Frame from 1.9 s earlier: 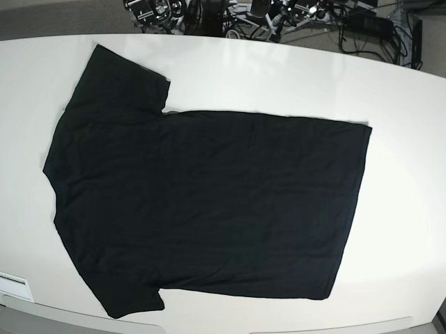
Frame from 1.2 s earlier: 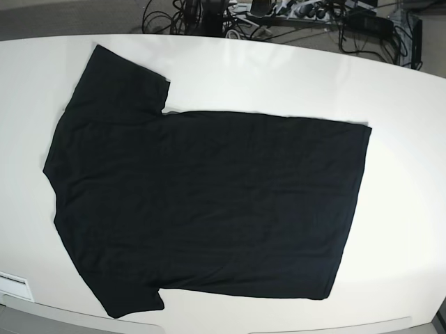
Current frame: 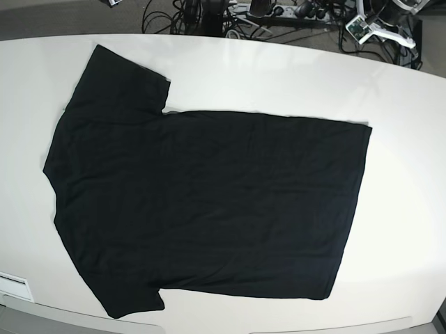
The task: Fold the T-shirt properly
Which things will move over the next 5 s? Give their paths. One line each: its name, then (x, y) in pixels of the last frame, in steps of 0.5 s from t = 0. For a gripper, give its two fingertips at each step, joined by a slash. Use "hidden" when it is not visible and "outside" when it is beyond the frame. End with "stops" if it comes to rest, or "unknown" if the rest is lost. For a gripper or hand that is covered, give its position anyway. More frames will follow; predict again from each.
black T-shirt: (193, 193) (193, 193) (193, 193) (193, 193) (193, 193) (193, 194) (193, 194) (191, 193) (183, 167) (175, 142) (174, 146)
robot's left gripper: (350, 42)/(350, 41) (348, 89)/(348, 89) (366, 111)/(366, 100) (369, 108)/(374, 87) (348, 123)/(352, 102) (341, 117)/(341, 116) (341, 119)/(341, 118) (341, 122)/(341, 121) (342, 95)/(342, 94) (338, 53)/(338, 52) (343, 114)/(343, 113)
robot's right gripper: (116, 5)/(115, 5) (141, 52)/(140, 53) (143, 65)/(142, 66) (143, 65)/(142, 66) (143, 65)/(142, 65) (149, 60)/(130, 73) (146, 61)/(125, 77) (115, 80)/(113, 81) (90, 48)/(88, 49) (85, 15)/(83, 16) (73, 57)/(71, 58)

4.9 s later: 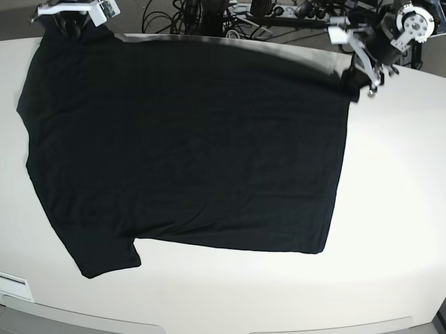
black T-shirt: (173, 138) (177, 162) (177, 167) (177, 170) (177, 171) (177, 172) (176, 164) (175, 149) (175, 135) (176, 125) (177, 120)
robot's left gripper: (339, 92)/(339, 91) (324, 121)/(323, 120) (328, 145)/(328, 144) (333, 168)/(332, 166) (337, 176)/(336, 175) (352, 200)/(337, 191) (331, 187)/(331, 186) (304, 159)/(303, 158) (307, 107)/(307, 107) (318, 89)/(318, 88) (318, 77)/(318, 76)
robot's right gripper: (72, 43)/(70, 44) (93, 107)/(91, 108) (83, 124)/(81, 125) (80, 132)/(78, 133) (92, 149)/(90, 151) (73, 169)/(56, 173) (77, 154)/(76, 155) (82, 122)/(81, 123) (68, 78)/(67, 79) (65, 56)/(64, 57) (65, 53)/(64, 54)

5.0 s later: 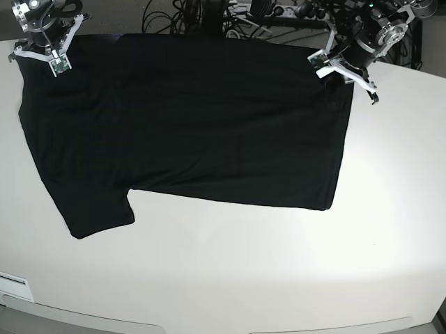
robot's left gripper: (318, 77)/(318, 76) (326, 95)/(325, 94) (337, 116)/(337, 116) (382, 195)/(382, 195) (341, 207)/(329, 208) (304, 203)/(292, 203) (299, 200)/(298, 200) stops
robot's right gripper: (65, 53)/(64, 54) (62, 56)/(61, 57) (61, 85)/(60, 85) (46, 107)/(45, 107) (50, 105)/(48, 106) (49, 106)/(47, 106) (50, 173)/(26, 177) (51, 215)/(36, 210) (66, 212)/(55, 205) (71, 211)/(70, 211) (82, 195)/(81, 196)

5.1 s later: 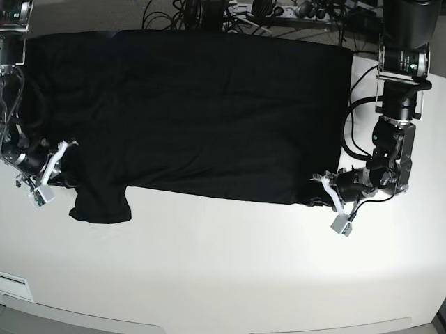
black T-shirt: (177, 116) (183, 113) (189, 109) (190, 103) (189, 97) (188, 89) stops
robot's left gripper: (296, 198)/(295, 198) (302, 209)/(302, 209) (306, 193)/(306, 193) (312, 202)/(311, 202) (319, 188)/(319, 188) (315, 146)/(314, 145) (324, 143)/(324, 142) (321, 125)/(321, 125) (323, 127)/(320, 120) (339, 132)/(331, 115) (340, 132)/(331, 117)
robot's right gripper: (80, 187)/(78, 188) (77, 159)/(75, 160) (49, 152)/(47, 152) (33, 144)/(32, 145) (38, 127)/(37, 128) (41, 104)/(40, 105) (35, 113)/(34, 114) (36, 106)/(35, 107) (36, 107)/(32, 109) (48, 126)/(36, 134) (69, 114)/(68, 114)

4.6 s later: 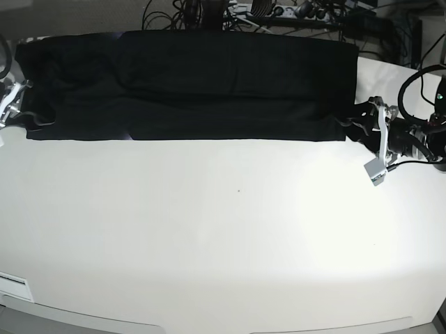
black T-shirt: (188, 87) (188, 87) (185, 90) (145, 99) (130, 102) (130, 102) (130, 102) (130, 102) (134, 103) (176, 110) (191, 114)
robot's left gripper: (340, 132)/(332, 115) (340, 132)/(331, 117) (393, 202)/(377, 193) (390, 177)/(375, 172) (346, 156)/(333, 151) (328, 151)/(314, 144) (295, 130)/(282, 127) (270, 129)/(256, 126) (251, 132)/(249, 132) (311, 146)/(309, 146) (327, 152)/(325, 151)
robot's right gripper: (54, 122)/(45, 128) (71, 112)/(70, 112) (80, 102)/(80, 102) (38, 111)/(37, 110) (33, 125)/(19, 120) (34, 125)/(19, 121) (34, 123)/(20, 119) (34, 123)/(20, 119) (35, 123)/(20, 119) (60, 143)/(55, 143) (79, 118)/(78, 118)

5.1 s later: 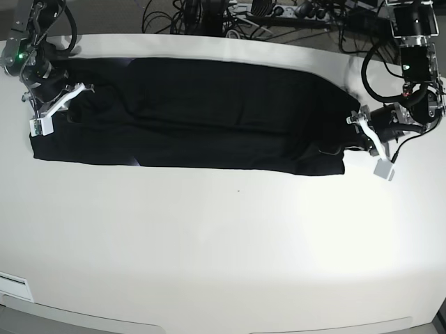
black T-shirt: (193, 115) (170, 115) (153, 114) (147, 115) stops
robot's left gripper: (321, 152)/(319, 151) (272, 149)/(270, 148) (204, 137)/(202, 134) (187, 156)/(178, 140) (178, 137)/(178, 136) (218, 155)/(217, 155) (201, 137)/(200, 137) (183, 122)/(182, 122) (143, 98)/(143, 98) (191, 136)/(191, 136) (196, 121)/(196, 120)
robot's right gripper: (84, 115)/(83, 115) (85, 115)/(84, 116) (85, 115)/(84, 115) (94, 113)/(84, 114) (94, 113)/(84, 114) (94, 113)/(84, 114) (94, 113)/(84, 114) (94, 113)/(84, 114) (94, 113)/(84, 114) (94, 113)/(84, 114) (92, 122)/(81, 124)

